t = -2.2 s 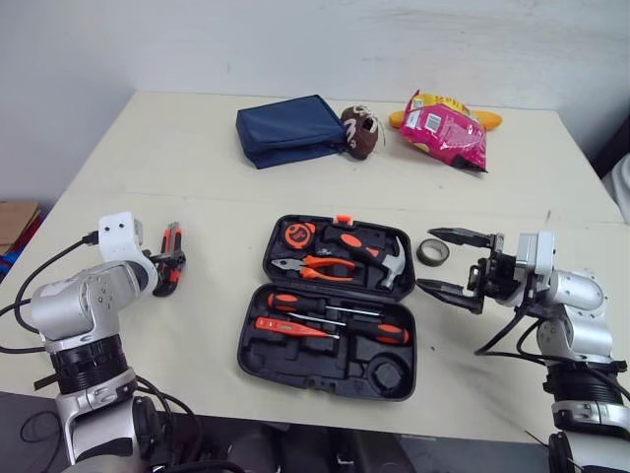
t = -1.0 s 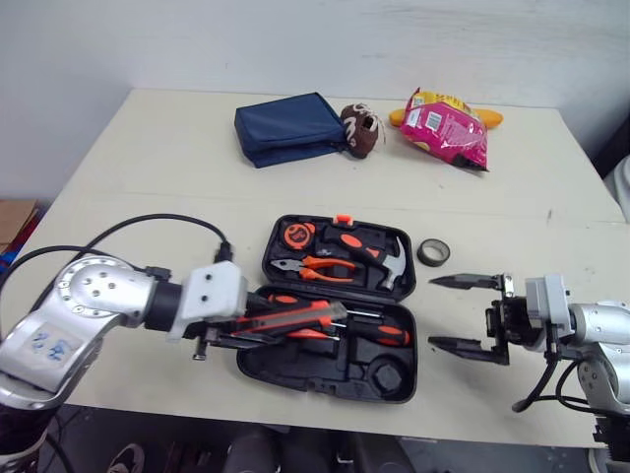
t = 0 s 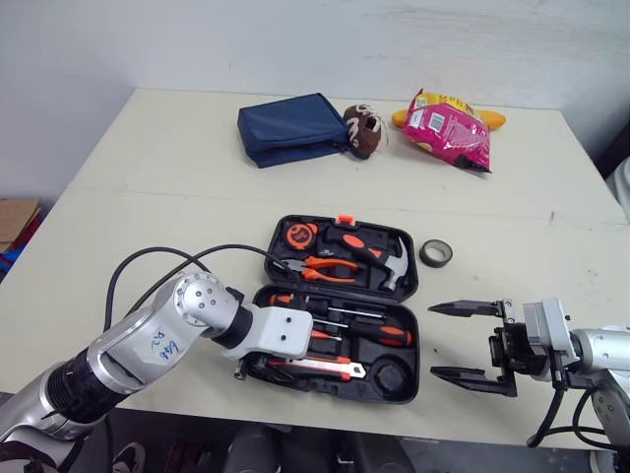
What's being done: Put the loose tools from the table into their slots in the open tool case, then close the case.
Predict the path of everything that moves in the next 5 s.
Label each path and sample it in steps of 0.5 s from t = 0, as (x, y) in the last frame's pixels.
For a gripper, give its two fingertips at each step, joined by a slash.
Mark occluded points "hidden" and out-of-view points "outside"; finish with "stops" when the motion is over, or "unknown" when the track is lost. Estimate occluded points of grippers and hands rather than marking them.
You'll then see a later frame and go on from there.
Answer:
black tape roll: (435, 253) (435, 253) (435, 254) (434, 254) (433, 253) (430, 251) (426, 250) (424, 249) (424, 248) (430, 244) (437, 241)
left gripper: (300, 361)/(296, 380) (320, 347)/(313, 388) (321, 350)/(315, 378) (321, 353)/(318, 367) (304, 320)/(303, 333) (202, 264)/(217, 290) (119, 254)/(152, 288) (194, 247)/(222, 289) (257, 243)/(280, 293) (275, 252)/(292, 308) (292, 261)/(304, 323)
right gripper: (427, 308)/(429, 370) (429, 306)/(430, 367) (433, 305)/(432, 363) (436, 304)/(433, 360) (469, 295)/(458, 345) (558, 283)/(528, 321) (588, 273)/(551, 304) (498, 249)/(483, 284) (428, 231)/(430, 267) (432, 237)/(432, 262) (435, 244)/(434, 256)

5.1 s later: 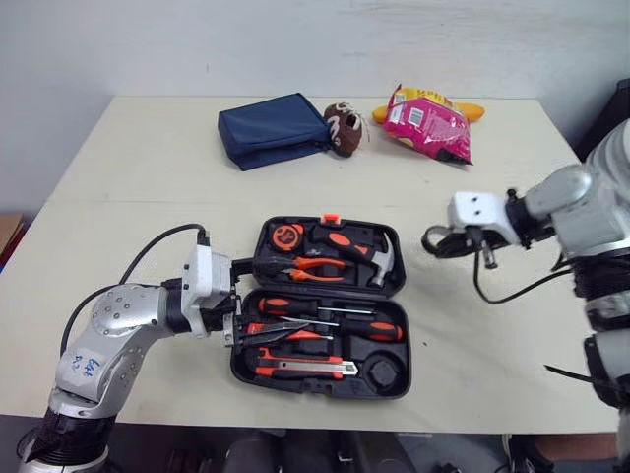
orange and black utility knife: (305, 367) (306, 367) (307, 366) (309, 363) (301, 364) (312, 364) (314, 364) (317, 364) (317, 365) (317, 367) (320, 356)
black tape roll: (438, 240) (413, 298) (392, 369) (388, 364) (383, 367) (391, 361) (393, 366) (396, 371) (396, 372) (398, 372) (399, 362)
black plastic tool case: (324, 307) (325, 307) (327, 307) (327, 305) (322, 306) (330, 304) (333, 304) (336, 305) (335, 306) (336, 306) (339, 298)
left gripper: (295, 263)/(306, 326) (294, 289)/(297, 354) (292, 306)/(294, 374) (293, 305)/(296, 372) (288, 302)/(292, 368) (282, 297)/(286, 361) (279, 295)/(282, 358) (276, 294)/(278, 355) (255, 273)/(261, 318) (249, 281)/(249, 285) (265, 276)/(265, 280)
right gripper: (436, 245)/(434, 255) (415, 305)/(415, 318) (396, 374)/(398, 392) (394, 372)/(397, 388) (388, 376)/(390, 391) (396, 371)/(398, 385) (386, 366)/(388, 377) (377, 361)/(378, 369) (388, 349)/(389, 355) (444, 300)/(444, 304) (422, 291)/(422, 296)

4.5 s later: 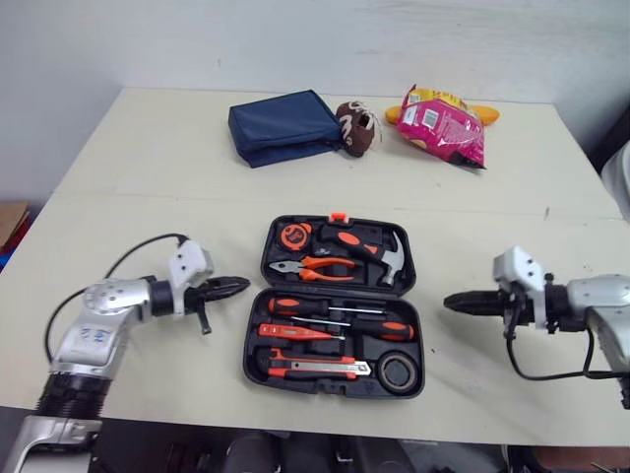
orange and black utility knife: (317, 367) (320, 356) (323, 345) (321, 345) (321, 345) (319, 344) (317, 328) (316, 301) hidden hidden hidden
black tape roll: (398, 372) (399, 362) (400, 351) (399, 352) (399, 352) (397, 350) (393, 330) (389, 301) hidden hidden hidden
black plastic tool case: (336, 306) (339, 298) (342, 290) (340, 290) (340, 290) (338, 289) (335, 269) (333, 239) (334, 239) (337, 259) (339, 280)
left gripper: (249, 281)/(249, 285) (265, 276)/(265, 280) (281, 271)/(281, 276) (270, 256)/(270, 259) (278, 240)/(278, 244) (285, 237)/(285, 241) (278, 226)/(279, 230) (266, 205)/(269, 209) (256, 199)/(259, 203) (247, 203)/(250, 207) (238, 207)/(240, 211)
right gripper: (444, 300)/(444, 304) (422, 291)/(422, 296) (401, 283)/(401, 288) (421, 267)/(421, 271) (410, 260)/(410, 264) (398, 255)/(398, 260) (399, 237)/(398, 242) (401, 212)/(399, 217) (405, 234)/(403, 239) (411, 287)/(410, 292) (416, 340)/(416, 345)

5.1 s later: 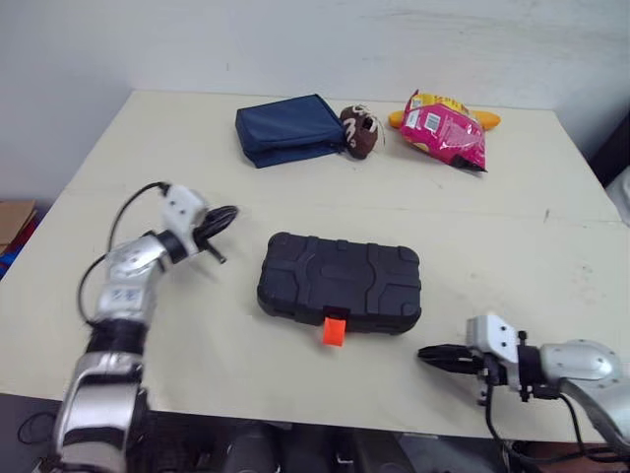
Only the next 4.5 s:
black plastic tool case: (340, 284) (334, 271) (330, 263) (330, 263) (329, 262) (328, 262) (326, 262) (320, 262) (317, 264) (323, 263)
left gripper: (236, 208)/(238, 212) (259, 225)/(260, 229) (284, 237)/(285, 241) (311, 241)/(312, 245) (338, 244)/(339, 248) (353, 246)/(354, 250) (350, 247)/(351, 250) (347, 250)/(348, 254) (336, 247)/(337, 251) (223, 239)/(239, 262)
right gripper: (417, 351)/(417, 356) (395, 311)/(395, 316) (378, 285)/(378, 290) (372, 282)/(372, 286) (366, 278)/(366, 282) (366, 287)/(366, 291) (366, 297)/(366, 301) (359, 279)/(359, 283) (380, 258)/(380, 262) (473, 223)/(458, 253)

